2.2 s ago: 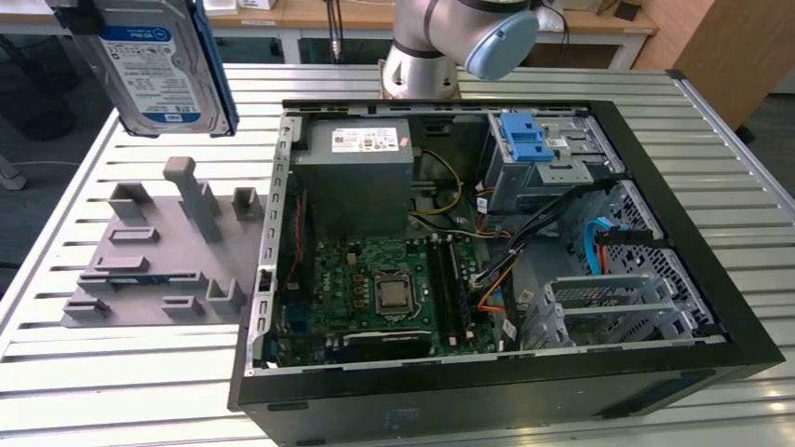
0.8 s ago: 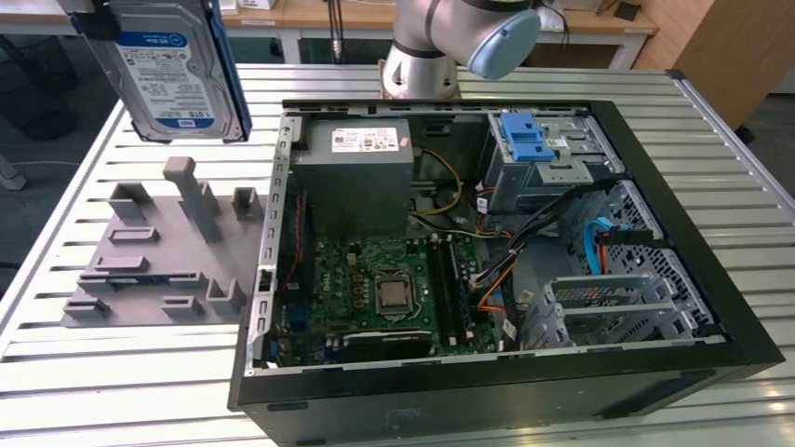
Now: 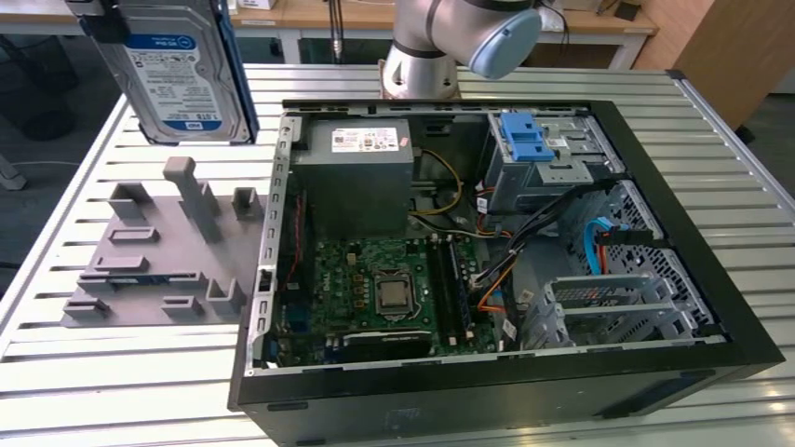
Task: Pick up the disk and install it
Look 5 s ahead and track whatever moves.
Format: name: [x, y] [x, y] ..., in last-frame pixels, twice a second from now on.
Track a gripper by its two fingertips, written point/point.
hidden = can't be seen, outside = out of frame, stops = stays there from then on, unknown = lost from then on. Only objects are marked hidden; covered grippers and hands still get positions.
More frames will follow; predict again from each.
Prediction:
hard disk in blue caddy: [174, 68] [179, 70] [184, 71] [188, 73] [194, 75] [199, 75] [205, 76] [210, 77] [215, 78] [220, 79] [225, 79]
gripper: [132, 28]/[120, 44] [137, 29]/[126, 46] [142, 30]/[131, 47] [147, 32]/[136, 49] [153, 33]/[141, 50] [157, 35]/[147, 52] [162, 36]/[151, 53] [166, 37]/[156, 54] [171, 38]/[161, 55] [175, 39]/[165, 56] [180, 40]/[170, 57]

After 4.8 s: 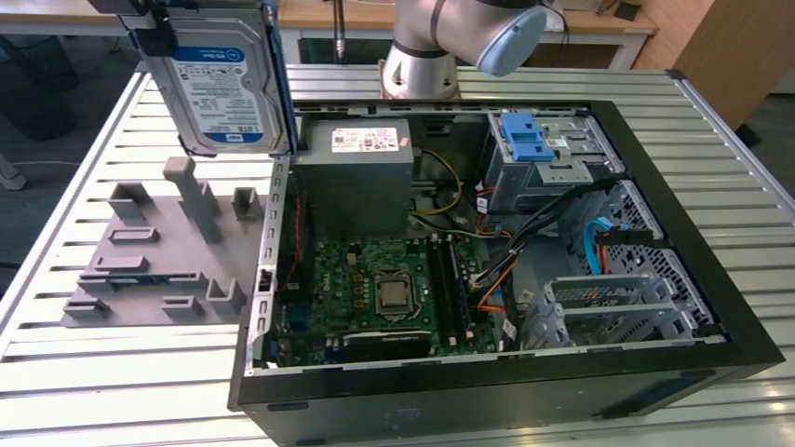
hard disk in blue caddy: [222, 79] [228, 79] [233, 80] [237, 81] [242, 81] [247, 81] [252, 82] [258, 82] [264, 82] [270, 82] [274, 82]
gripper: [178, 39]/[168, 57] [183, 40]/[173, 57] [188, 41]/[179, 58] [193, 41]/[183, 59] [197, 42]/[188, 59] [202, 42]/[193, 60] [208, 42]/[199, 60] [214, 43]/[206, 60] [220, 43]/[212, 61] [226, 43]/[218, 61] [231, 43]/[224, 61]

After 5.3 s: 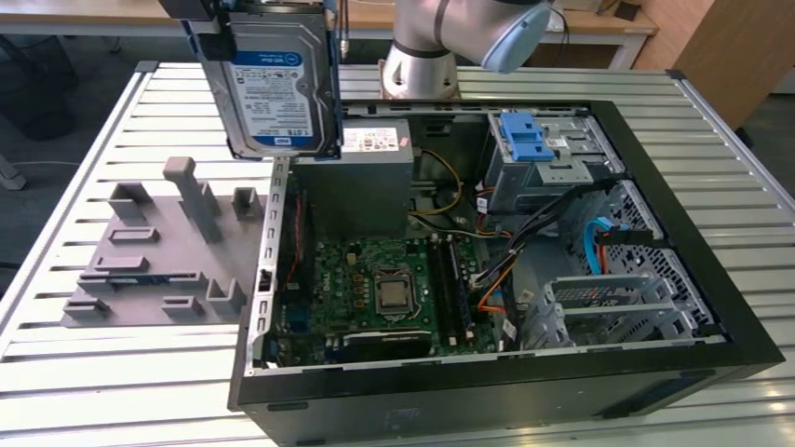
hard disk in blue caddy: [277, 82] [283, 82] [291, 82] [296, 82] [302, 82] [308, 82] [313, 82] [319, 82] [324, 82] [330, 82] [335, 82]
gripper: [234, 43]/[227, 61] [242, 43]/[235, 61] [250, 44]/[244, 61] [257, 44]/[251, 61] [263, 44]/[257, 62] [268, 44]/[263, 62] [274, 45]/[269, 62] [280, 45]/[275, 62] [286, 45]/[281, 62] [291, 45]/[287, 62] [297, 45]/[293, 63]

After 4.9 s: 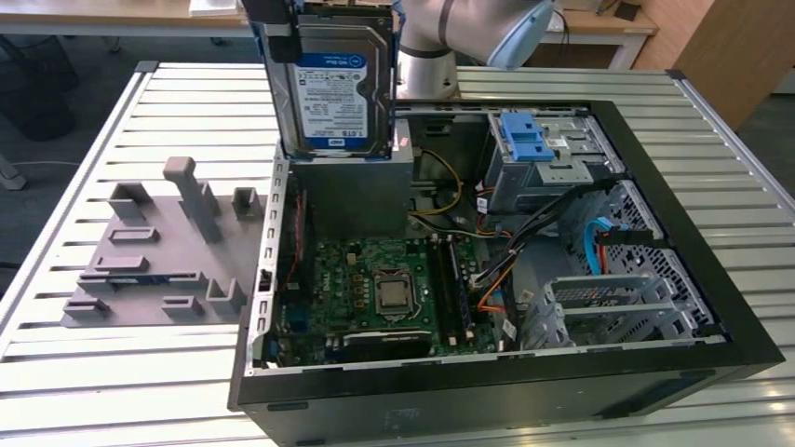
hard disk in blue caddy: [334, 82] [340, 83] [347, 83] [352, 84] [357, 84] [365, 84] [371, 85] [377, 85] [393, 87] [413, 88] [418, 88]
gripper: [296, 45]/[292, 63] [302, 46]/[299, 63] [308, 46]/[305, 63] [314, 46]/[311, 64] [320, 47]/[317, 64] [326, 47]/[324, 65] [332, 48]/[330, 65] [338, 48]/[336, 65] [344, 48]/[343, 66] [378, 51]/[378, 69] [382, 51]/[382, 69]

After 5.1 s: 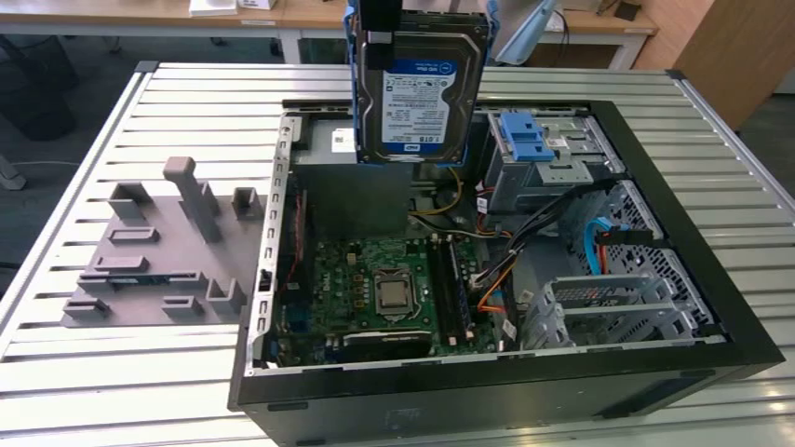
hard disk in blue caddy: [419, 88] [419, 88] [419, 88] [420, 88] [421, 88] [425, 88] [431, 88] [436, 88] [440, 88] [444, 88] [448, 88]
gripper: [382, 51]/[382, 69] [382, 51]/[382, 69] [382, 51]/[382, 69] [382, 51]/[383, 69] [383, 51]/[384, 69] [388, 51]/[388, 69] [394, 51]/[394, 69] [399, 51]/[400, 69] [403, 52]/[405, 69] [408, 51]/[409, 69] [411, 52]/[413, 69]

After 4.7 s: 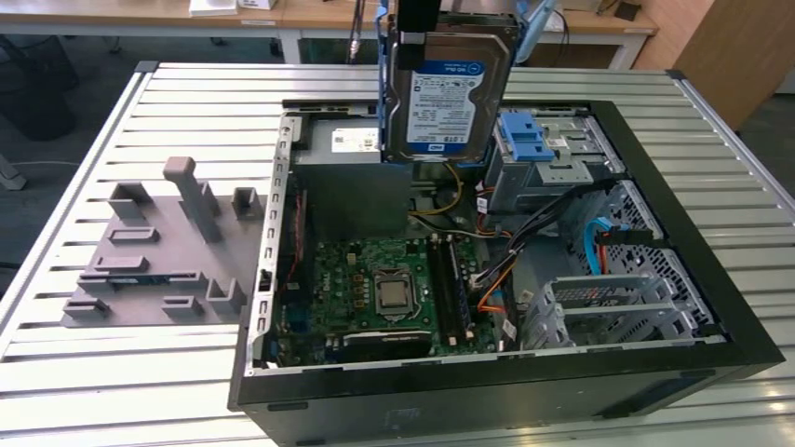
hard disk in blue caddy: [446, 88] [450, 88] [454, 88] [458, 89] [462, 89] [465, 90] [468, 91] [470, 92] [473, 94] [475, 97] [477, 99]
gripper: [409, 52]/[411, 69] [413, 52]/[415, 69] [416, 52]/[418, 69] [420, 52]/[422, 69] [425, 52]/[427, 69] [429, 52]/[431, 69] [431, 52]/[434, 69] [432, 53]/[435, 71] [433, 56]/[435, 74] [434, 59]/[437, 77] [439, 60]/[442, 79]

